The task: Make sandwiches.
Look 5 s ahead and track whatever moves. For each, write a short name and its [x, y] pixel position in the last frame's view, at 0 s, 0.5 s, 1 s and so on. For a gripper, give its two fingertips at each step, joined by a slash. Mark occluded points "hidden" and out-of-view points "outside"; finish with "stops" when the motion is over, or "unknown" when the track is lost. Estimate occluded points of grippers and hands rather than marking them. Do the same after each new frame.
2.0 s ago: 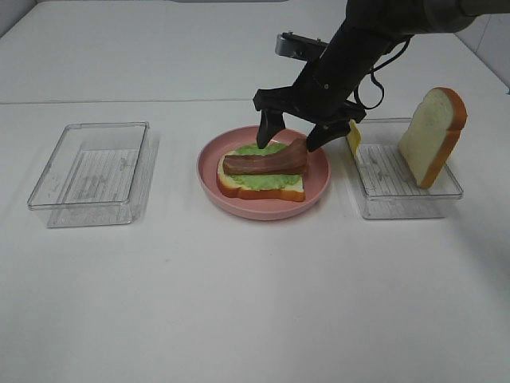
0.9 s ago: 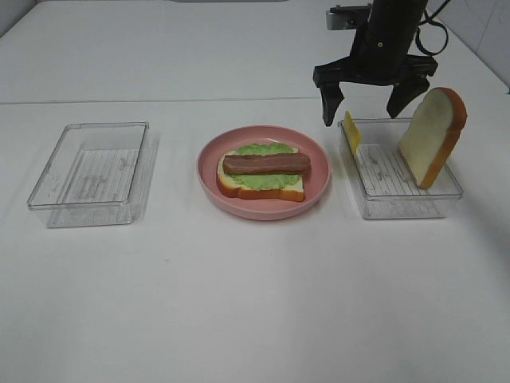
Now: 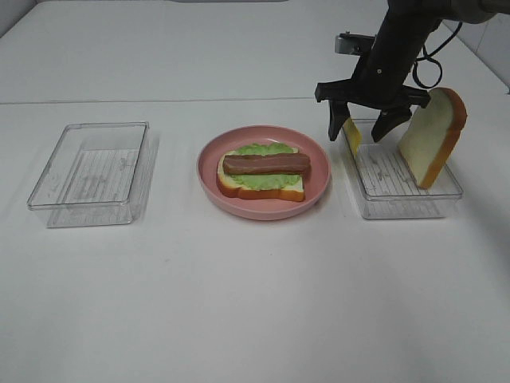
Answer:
yellow cheese slice: [352, 136] [355, 139] [357, 142] [356, 124] [354, 93] [298, 86] [246, 123] [241, 145] [251, 153] [260, 152] [264, 159]
black robot gripper: [332, 140]/[375, 141] [350, 141]/[357, 139] [352, 143]/[357, 141] [351, 124]/[356, 121] [350, 89]/[354, 86] [297, 79]/[301, 78] [244, 116]/[248, 117] [241, 140]/[245, 140] [258, 150]/[262, 149] [262, 146]/[277, 149] [269, 138]/[311, 149]

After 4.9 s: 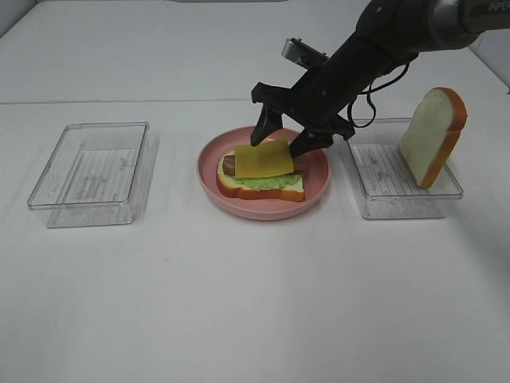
white bread slice: [433, 137] [433, 137] [433, 137] [433, 137] [433, 137] [435, 133] [418, 111] [368, 74] [286, 109] [250, 135] [255, 147]
black robot gripper: [253, 145]/[292, 156] [314, 120]/[363, 129] [374, 95]/[434, 102] [419, 85]/[486, 91] [414, 120]/[469, 124] [426, 122]/[458, 121] [417, 99]/[436, 99] [370, 59]/[390, 66] [287, 95]/[306, 103] [251, 121]/[269, 128] [256, 133]/[274, 140]

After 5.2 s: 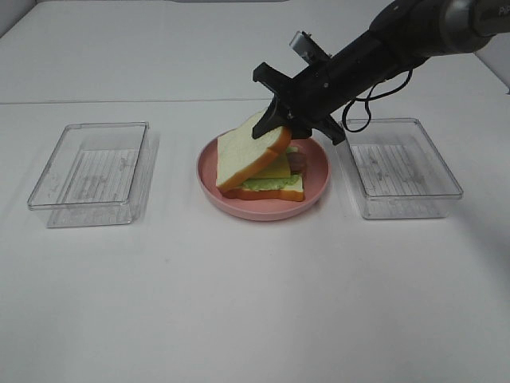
white bread slice: [253, 151] [261, 154] [263, 159] stops
black robot gripper: [254, 137]/[272, 144] [244, 132]/[299, 153] [265, 109]/[324, 126] [372, 93]/[442, 98] [466, 130]/[508, 134] [497, 164]/[508, 169] outside outside outside outside outside

